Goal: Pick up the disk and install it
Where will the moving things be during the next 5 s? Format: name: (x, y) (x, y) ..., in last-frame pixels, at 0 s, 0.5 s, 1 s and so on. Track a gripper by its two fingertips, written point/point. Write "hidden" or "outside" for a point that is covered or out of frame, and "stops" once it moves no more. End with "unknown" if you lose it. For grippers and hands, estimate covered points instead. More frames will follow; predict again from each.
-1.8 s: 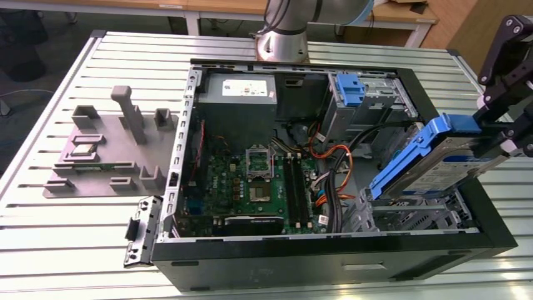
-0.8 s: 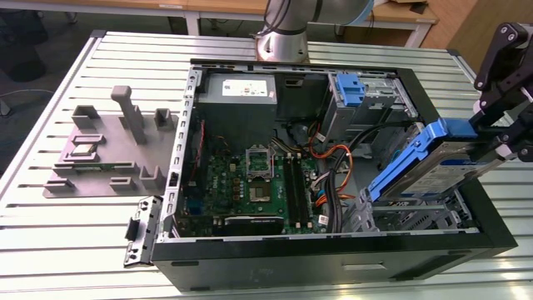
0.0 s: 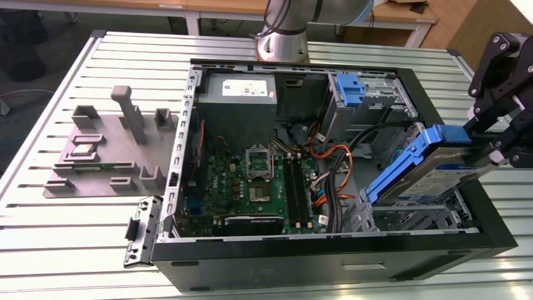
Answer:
hard drive in blue caddy: (429, 167) (425, 172) (422, 175) (419, 179) (416, 183) (410, 190) (403, 198) (396, 206) stops
gripper: (466, 136)/(478, 156) (462, 141)/(472, 161) (457, 147)/(467, 166) (452, 152)/(462, 171) (448, 157)/(457, 176) (444, 161)/(453, 180) (444, 162)/(452, 181) (443, 159)/(454, 184) (443, 159)/(454, 184) (439, 161)/(451, 185) (431, 161)/(441, 185)

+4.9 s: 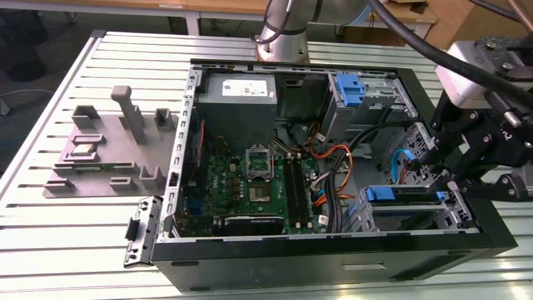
gripper: (433, 162)/(443, 186) (427, 162)/(437, 185) (425, 168)/(435, 191) (421, 171)/(431, 194) (420, 172)/(430, 194) (420, 172)/(430, 194) (420, 172)/(430, 194) (422, 170)/(432, 193) (424, 166)/(435, 189) (423, 164)/(433, 186) (420, 157)/(429, 179)

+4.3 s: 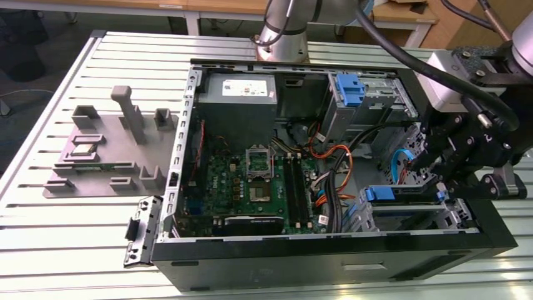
gripper: (424, 166)/(435, 189) (421, 159)/(431, 182) (418, 154)/(428, 175) (422, 152)/(432, 173) (424, 154)/(434, 175) (422, 157)/(431, 178) (421, 159)/(430, 179) (420, 160)/(429, 181) (419, 161)/(429, 181) (419, 161)/(429, 181) (421, 165)/(426, 177)

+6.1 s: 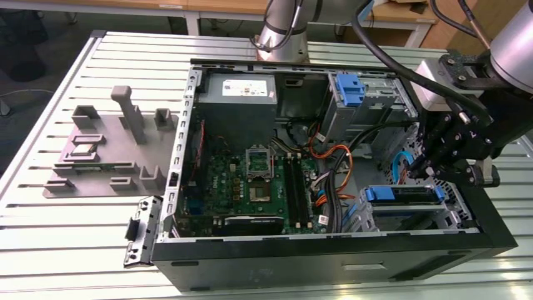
gripper: (423, 169)/(425, 173) (423, 171)/(425, 175) (423, 176)/(425, 180) (423, 179)/(425, 183) (421, 180)/(423, 184) (421, 181)/(422, 185) (419, 181)/(421, 185) stops

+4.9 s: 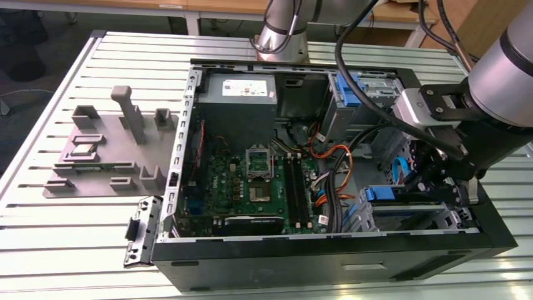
gripper: (417, 183)/(419, 187) (417, 184)/(419, 188) (417, 184)/(418, 188) (416, 185)/(418, 189) (416, 185)/(417, 189) (416, 185)/(417, 189) (415, 182)/(419, 191) (416, 181)/(420, 190) (419, 177)/(423, 186) (424, 172)/(428, 181) (424, 172)/(428, 181)

